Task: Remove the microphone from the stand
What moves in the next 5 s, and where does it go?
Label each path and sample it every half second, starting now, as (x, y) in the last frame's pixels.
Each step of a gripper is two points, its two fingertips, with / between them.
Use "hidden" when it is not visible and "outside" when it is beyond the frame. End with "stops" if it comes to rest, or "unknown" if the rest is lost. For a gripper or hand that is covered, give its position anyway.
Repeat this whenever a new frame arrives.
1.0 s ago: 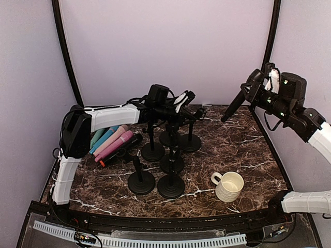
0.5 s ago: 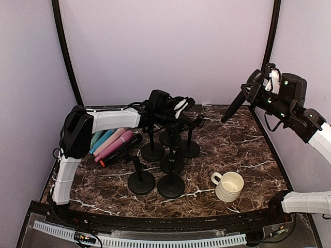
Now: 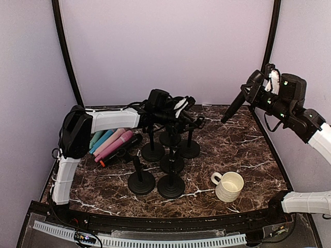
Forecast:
black microphone with white band: (242, 96) (239, 92) (222, 84) (201, 86) (198, 87) (195, 85) (174, 84) (125, 105) (117, 130) (124, 144) (127, 151)
robot's left gripper: (193, 121)/(196, 127) (189, 96)/(195, 106) (188, 83)/(195, 93) (194, 96)/(200, 103) (197, 98)/(200, 102) (195, 98)/(199, 102) (173, 83)/(178, 87) (116, 105)/(122, 107) (113, 140)/(118, 142) (119, 151)/(124, 154) (124, 157)/(129, 160)
robot's right gripper: (242, 86)/(249, 90) (240, 85)/(247, 88) (222, 75)/(226, 77) (201, 77)/(204, 77) (197, 78)/(201, 78) (198, 75)/(206, 76) (217, 72)/(230, 76) (234, 85)/(247, 92) (235, 87)/(248, 95) stops

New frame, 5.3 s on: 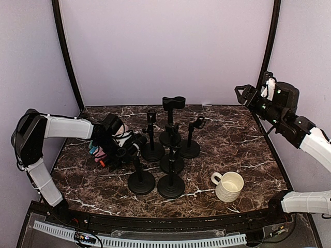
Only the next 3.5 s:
robot's left gripper: (123, 159)/(128, 162) (122, 159)/(127, 163) (121, 156)/(130, 160) (120, 135)/(130, 139) (91, 126)/(102, 125) (72, 130)/(86, 127) (71, 131)/(87, 131) (76, 132)/(93, 133)
robot's right gripper: (236, 88)/(249, 97) (236, 88)/(249, 97) (237, 88)/(250, 97) (233, 94)/(249, 102) (244, 121)/(261, 127) (255, 127)/(271, 133) stops

